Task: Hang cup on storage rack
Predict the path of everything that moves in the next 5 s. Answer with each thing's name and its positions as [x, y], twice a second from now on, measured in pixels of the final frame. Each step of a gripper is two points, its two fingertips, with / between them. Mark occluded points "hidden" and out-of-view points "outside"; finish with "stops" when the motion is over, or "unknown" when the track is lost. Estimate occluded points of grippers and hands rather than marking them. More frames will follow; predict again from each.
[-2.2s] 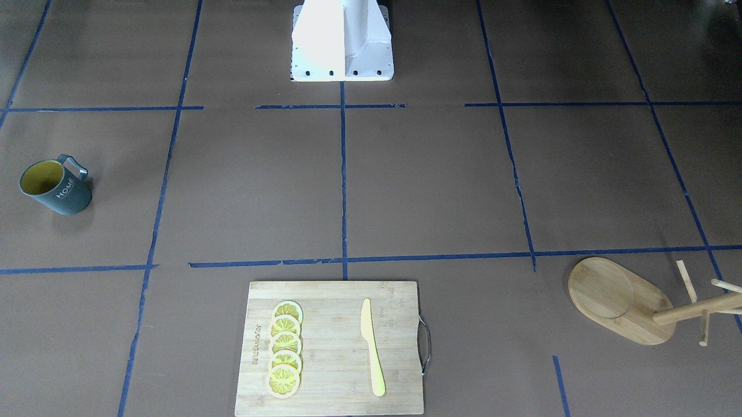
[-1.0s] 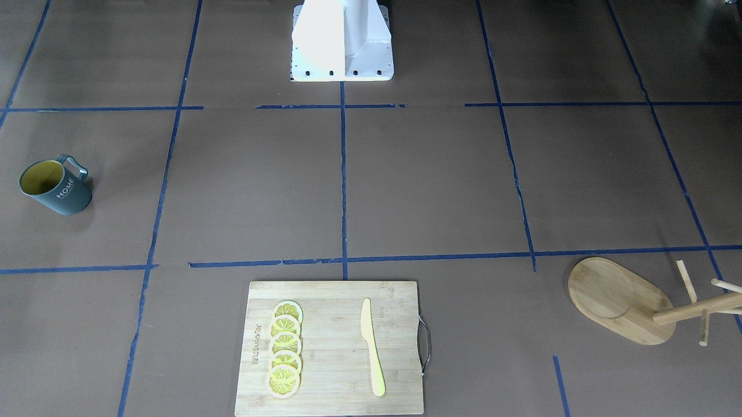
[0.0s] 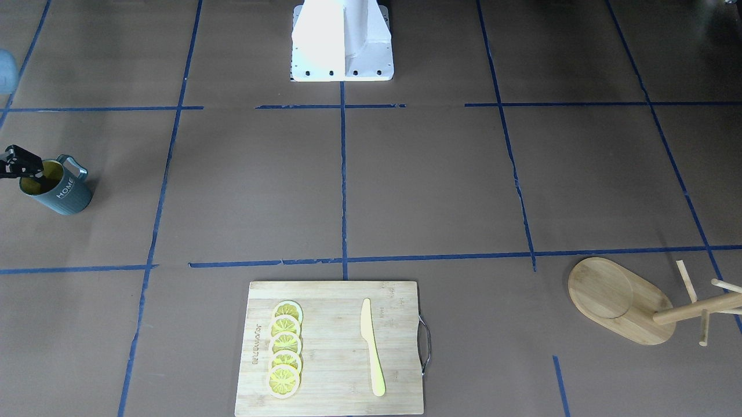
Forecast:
blue mug with yellow interior: [57, 185] [59, 185] [61, 185] [90, 190] [151, 198] [247, 186] [328, 176] [334, 174] [340, 173] stops
robot's right gripper: [55, 182]/[11, 200] [63, 183]/[24, 200] [55, 192]/[46, 196] [63, 197]/[61, 198] [141, 203]/[139, 204] [250, 184]/[248, 184] [315, 170]/[313, 170] [325, 166]/[323, 166] [327, 166]/[325, 165] [337, 166]/[321, 163] [334, 161]/[290, 155]

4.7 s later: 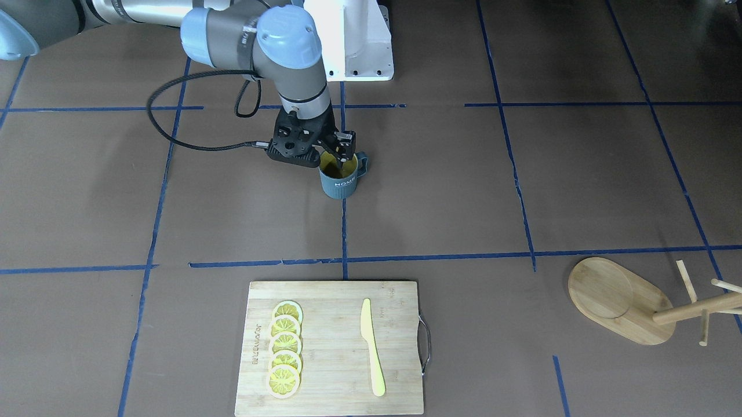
robot's left gripper: outside outside outside outside outside outside/[712, 147] [640, 183]/[599, 156] [520, 186]/[487, 158] [416, 170]/[392, 140] [384, 174]/[362, 145] [372, 180]/[350, 152]
robot's right gripper: [341, 164]/[313, 158] [298, 173]/[252, 169] [152, 211]/[97, 216] [7, 199]/outside outside outside stops

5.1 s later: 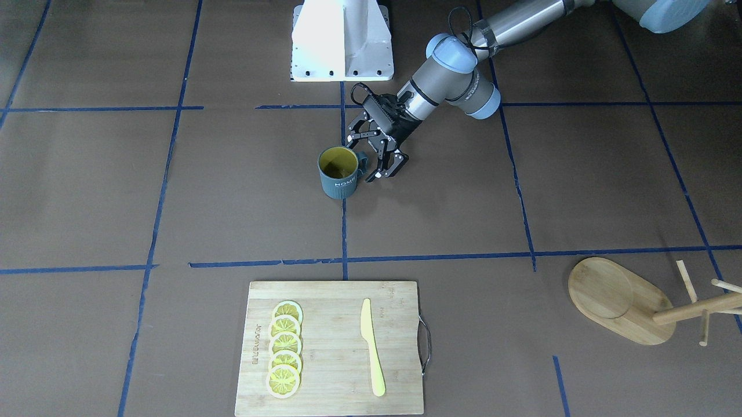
blue mug with yellow interior: [341, 173] [337, 171] [333, 170] [341, 179] [364, 198] [386, 216] [473, 235] [560, 253] [629, 268] [663, 266] [682, 263]
robot's left gripper: [370, 180]/[348, 152] [361, 178]/[346, 159] [353, 172]/[348, 165] [346, 163]/[341, 156] [356, 172]/[349, 167] [383, 194]/[378, 193] [458, 218]/[459, 221] [535, 224]/[542, 229] [621, 239]/[631, 245] [646, 236]/[657, 241] [666, 231]/[679, 235]

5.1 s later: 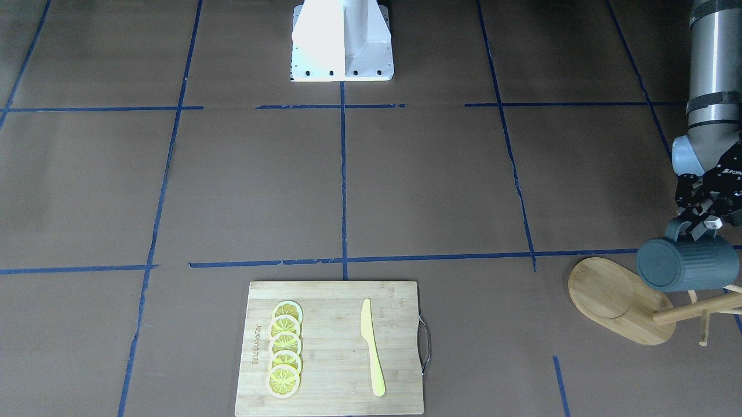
blue mug with yellow interior: [688, 262] [701, 270] [706, 275] [710, 279] [711, 285] [711, 288] [711, 288] [711, 289] stops
robot's left gripper: [671, 232]/[683, 236] [685, 238]/[699, 243] [692, 246]/[705, 251] [694, 250]/[706, 255] [691, 250]/[712, 259] [681, 239]/[736, 260] [698, 230]/outside [701, 219]/[729, 227] [718, 212]/[722, 205] [731, 212]/[714, 197] outside/[724, 212]

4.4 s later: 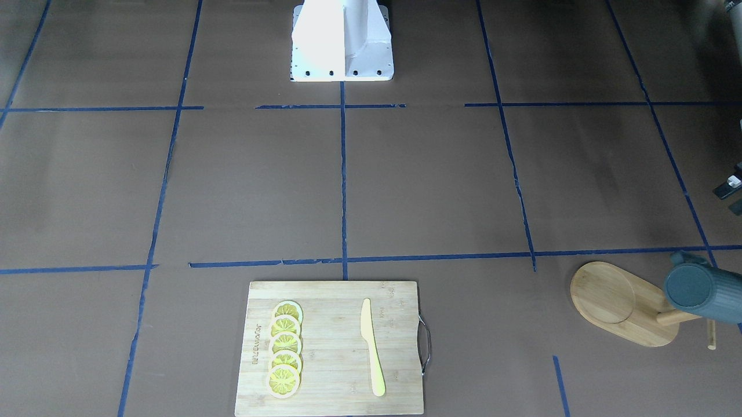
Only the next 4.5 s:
robot's left gripper: [729, 210]/[714, 196] outside/[722, 210] outside outside outside outside outside outside stops

